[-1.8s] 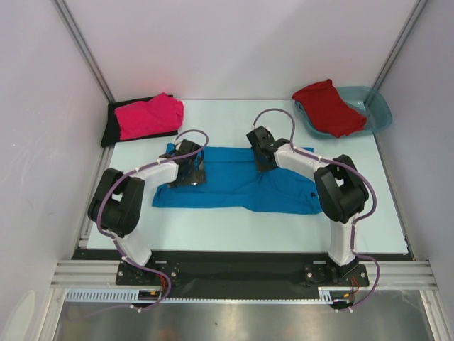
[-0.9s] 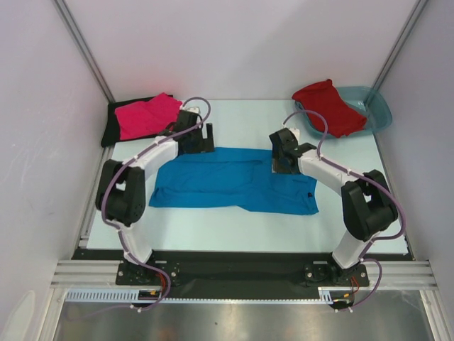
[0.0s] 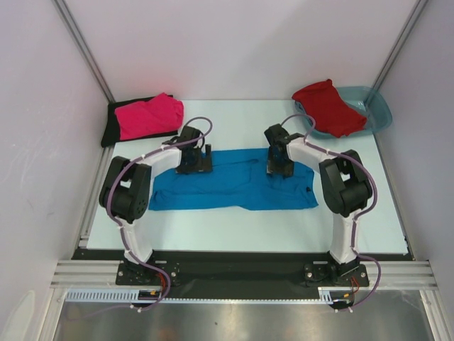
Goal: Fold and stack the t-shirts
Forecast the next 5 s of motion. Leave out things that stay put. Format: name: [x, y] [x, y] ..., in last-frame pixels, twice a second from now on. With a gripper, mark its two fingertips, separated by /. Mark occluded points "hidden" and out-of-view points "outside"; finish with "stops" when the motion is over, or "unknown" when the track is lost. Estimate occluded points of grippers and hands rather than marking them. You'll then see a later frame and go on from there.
blue t-shirt: [235, 181] [231, 179] [238, 184] [244, 184] [245, 183] [245, 183] [245, 183] [245, 183] [243, 187] [237, 178] [234, 171]
robot's left gripper: [188, 173]/[209, 171] [188, 191]/[210, 189] [214, 214]/[236, 214] [241, 218]/[263, 219] [208, 137]/[232, 136] [209, 146]/[225, 141] [214, 126]/[226, 122] [219, 127]/[228, 123] [234, 127]/[235, 127] [219, 117]/[219, 117] [214, 100]/[214, 100]
robot's right gripper: [273, 176]/[284, 177] [262, 157]/[273, 158] [245, 138]/[258, 139] [242, 130]/[254, 132] [267, 113]/[283, 114] [279, 149]/[294, 154] [277, 141]/[291, 147] [271, 132]/[284, 138] [266, 128]/[276, 131] [267, 128]/[267, 128] [262, 121]/[263, 121]

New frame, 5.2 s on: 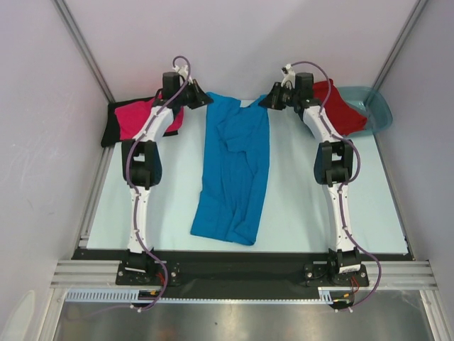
blue t-shirt: [233, 169] [235, 171] [235, 171] [235, 171] [235, 171] [235, 171] [235, 171] [237, 176] [240, 182] stops
robot's left gripper: [212, 101]/[212, 101] [208, 114]/[209, 113] [196, 115]/[210, 108] [203, 151]/[220, 146] [188, 212]/[206, 204] [191, 217]/[207, 208] [201, 223]/[201, 222] [199, 227]/[199, 227] [196, 234]/[200, 232] [195, 231]/[209, 225] [197, 228]/[211, 223]
robot's right gripper: [260, 105]/[261, 105] [258, 113]/[262, 114] [266, 107]/[277, 109] [272, 130]/[286, 131] [266, 204]/[280, 207] [256, 226]/[270, 230] [252, 226]/[260, 229] [271, 229]/[271, 229] [286, 236]/[292, 238] [277, 231]/[288, 231] [272, 229]/[283, 226]

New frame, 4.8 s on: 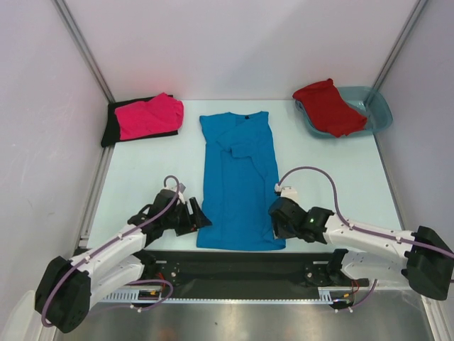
robot's left gripper: [197, 229]/[211, 223] [199, 227]/[213, 222] [200, 226]/[214, 221] [202, 226]/[215, 221] [202, 225]/[215, 220] [200, 225]/[214, 221] [206, 206]/[223, 203] [211, 154]/[225, 148] [206, 130]/[217, 123] stops
robot's right gripper: [274, 231]/[285, 229] [269, 230]/[280, 227] [273, 233]/[273, 233] [270, 240]/[270, 240] [265, 264]/[270, 261] [272, 222]/[288, 221] [281, 180]/[295, 184] [265, 133]/[275, 137] [263, 123]/[273, 127] [267, 124]/[268, 125] [271, 114]/[271, 114]

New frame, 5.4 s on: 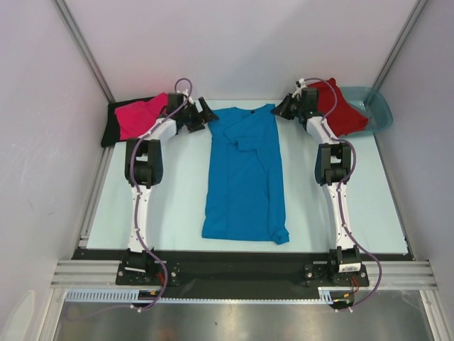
blue t-shirt: [245, 175] [245, 175] [245, 175] [245, 175] [245, 175] [245, 176] [246, 175] [247, 168] [248, 161] [241, 143] [233, 124]
robot's left gripper: [205, 127]/[218, 119] [208, 119]/[220, 111] [212, 120]/[220, 115] [213, 120]/[221, 115] [215, 121]/[220, 117] [221, 123]/[224, 121] [225, 124]/[225, 124] [227, 108]/[227, 108] [223, 94]/[223, 94] [205, 76]/[205, 76] [153, 90]/[153, 90]
robot's right gripper: [273, 112]/[273, 112] [267, 117]/[267, 117] [267, 117]/[268, 117] [268, 111]/[280, 114] [267, 110]/[279, 114] [260, 112]/[271, 117] [262, 121]/[262, 121] [265, 120]/[265, 120] [264, 93]/[264, 93] [273, 86]/[273, 86] [316, 85]/[316, 85]

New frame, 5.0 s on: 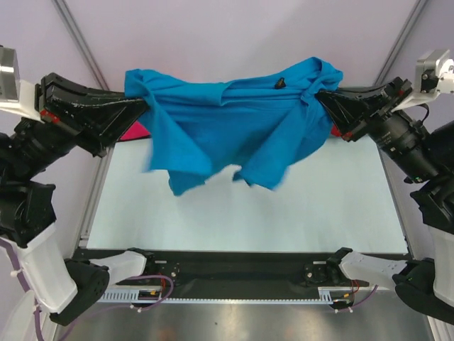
blue t-shirt: [233, 124] [238, 140] [241, 151] [242, 171] [249, 198] [262, 193] [259, 184] [256, 176] stops
robot's left gripper: [153, 90]/[153, 90] [162, 98]/[162, 98] [162, 108]/[162, 108] [141, 150]/[141, 150] [157, 150]/[157, 150] [220, 121]/[220, 121] [224, 111]/[224, 111] [214, 113]/[214, 113] [206, 114]/[216, 105] [209, 110]/[222, 103] [214, 186]/[230, 180]
robot's right gripper: [316, 85]/[316, 85] [311, 101]/[311, 101] [318, 107]/[318, 107] [355, 123]/[355, 123] [333, 122]/[333, 122] [289, 119]/[289, 119] [270, 112]/[270, 112] [270, 107]/[270, 107] [273, 102]/[291, 103] [275, 99]/[298, 98] [290, 161]/[313, 163]

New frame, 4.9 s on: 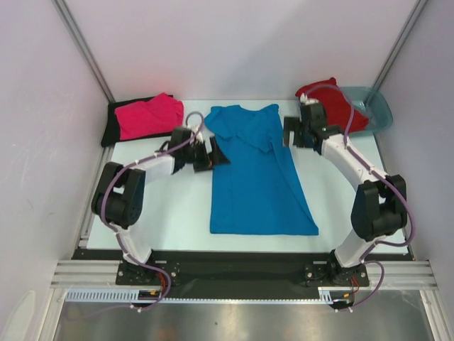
robot's left gripper: [215, 168]/[230, 162] [233, 195]/[247, 192] [235, 203]/[251, 203] [232, 203]/[248, 204] [232, 204]/[248, 205] [232, 204]/[248, 205] [231, 206]/[247, 207] [231, 206]/[247, 207] [232, 205]/[248, 207] [233, 205]/[248, 206] [235, 201]/[251, 203]
robot's right gripper: [286, 142]/[309, 143] [291, 178]/[314, 181] [300, 205]/[323, 212] [306, 220]/[325, 231] [308, 223]/[323, 233] [310, 225]/[321, 232] [315, 229]/[315, 229] [305, 226]/[305, 226] [290, 236]/[290, 236] [286, 211]/[307, 218] [287, 207]/[303, 212]

